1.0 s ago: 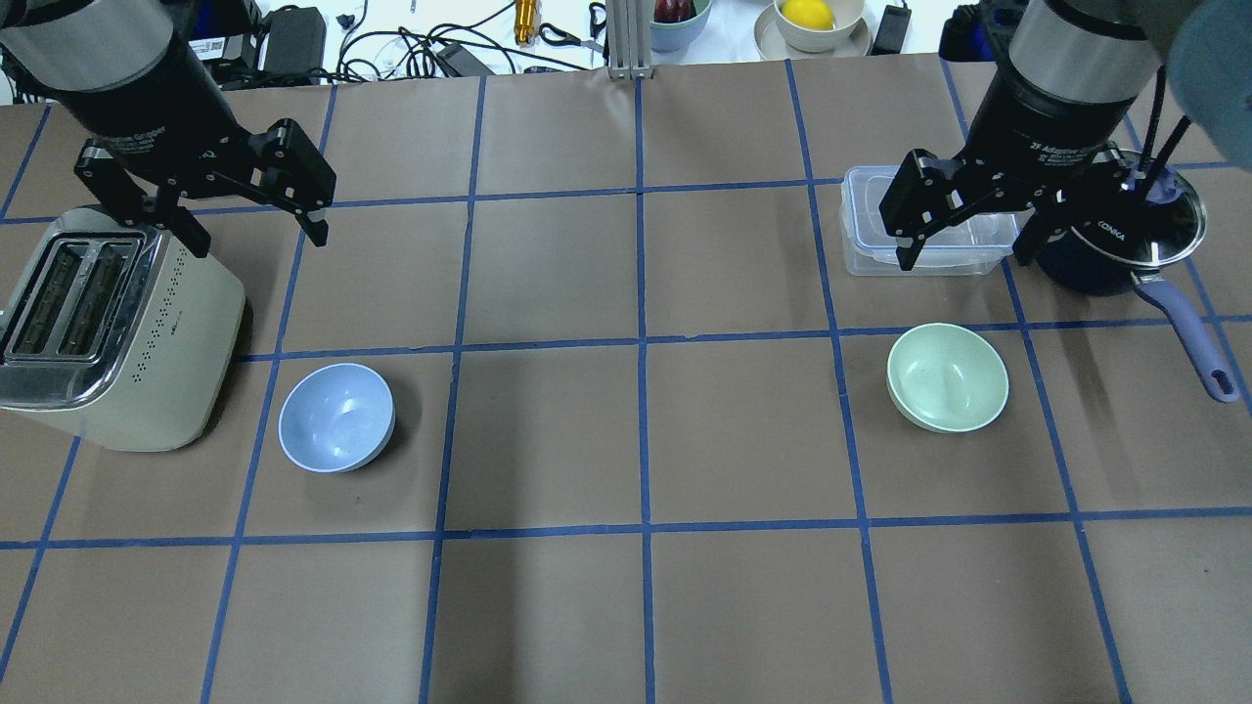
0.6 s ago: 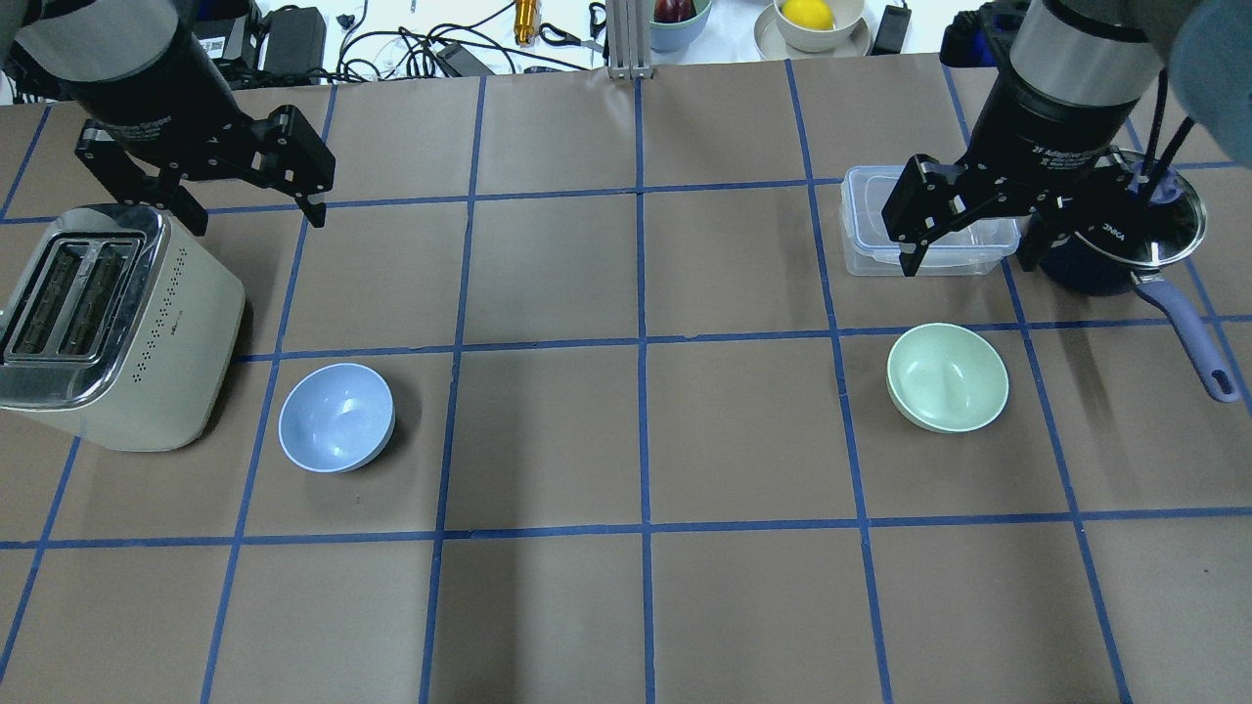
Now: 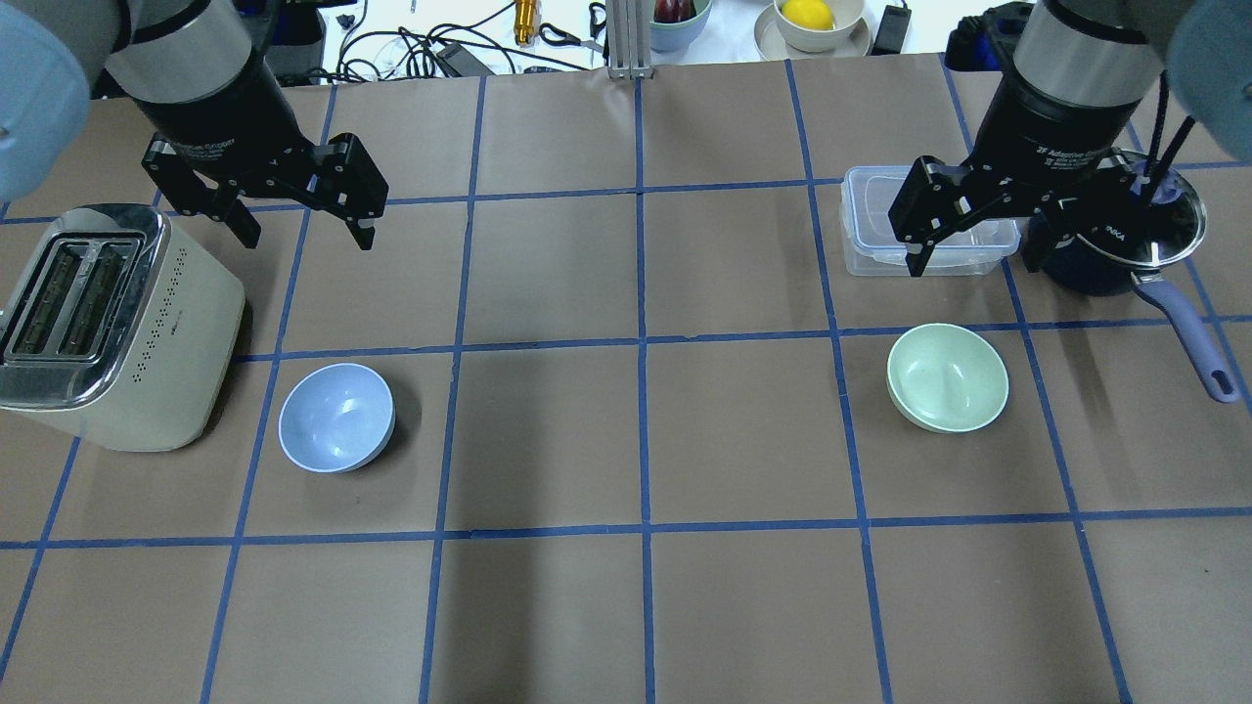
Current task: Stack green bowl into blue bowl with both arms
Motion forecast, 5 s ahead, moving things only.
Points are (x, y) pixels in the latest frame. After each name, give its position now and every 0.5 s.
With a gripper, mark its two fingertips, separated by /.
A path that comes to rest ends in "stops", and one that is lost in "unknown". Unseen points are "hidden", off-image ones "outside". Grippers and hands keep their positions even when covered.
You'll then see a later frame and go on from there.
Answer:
blue bowl: (336, 417) (336, 417) (336, 417) (341, 419) (346, 422) (452, 359) (589, 327) (620, 330) (628, 330) stops
green bowl: (947, 377) (947, 377) (947, 377) (947, 377) (947, 377) (950, 370) (961, 330) (974, 286) (953, 259) (860, 239) (743, 237)
robot's left gripper: (261, 243)/(366, 244) (322, 340)/(407, 340) (357, 412)/(433, 412) (366, 428)/(435, 429) (401, 427)/(414, 428) (505, 357)/(509, 357) (639, 322)/(643, 321) (669, 328)/(673, 327) (665, 303)/(695, 301) (508, 234)/(587, 236) (299, 211)/(390, 216)
robot's right gripper: (916, 270)/(1022, 266) (1023, 242)/(1120, 243) (1014, 278)/(1092, 274) (975, 332)/(1044, 328) (962, 367)/(1017, 364) (984, 374)/(991, 373) (1000, 338)/(1004, 338) (1019, 291)/(1022, 291) (1004, 272)/(1007, 272) (887, 247)/(890, 247) (723, 265)/(726, 266)

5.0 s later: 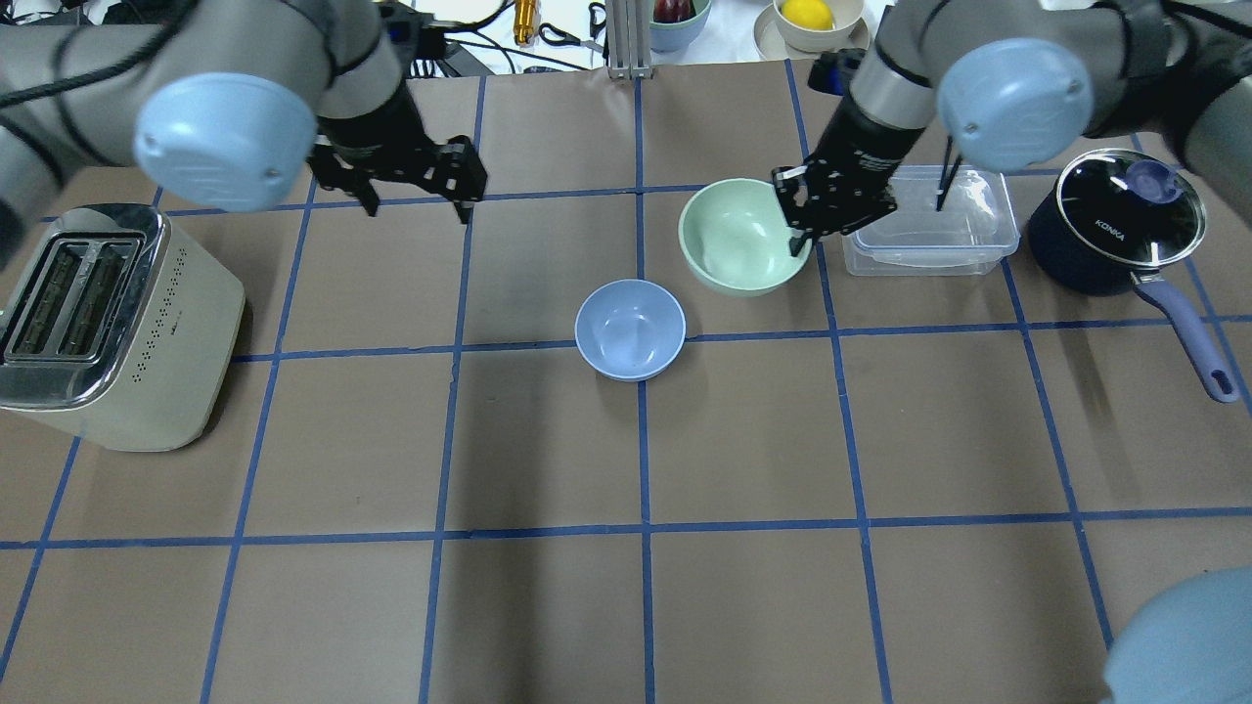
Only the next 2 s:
green bowl: (743, 237) (629, 284) (630, 307) (630, 319) (630, 321)
robot's left gripper: (299, 211)/(390, 216) (257, 213)/(356, 214) stops
robot's right gripper: (723, 265)/(726, 266) (678, 298)/(682, 298) (681, 317)/(684, 318) (672, 283)/(711, 287) (741, 237)/(822, 249)

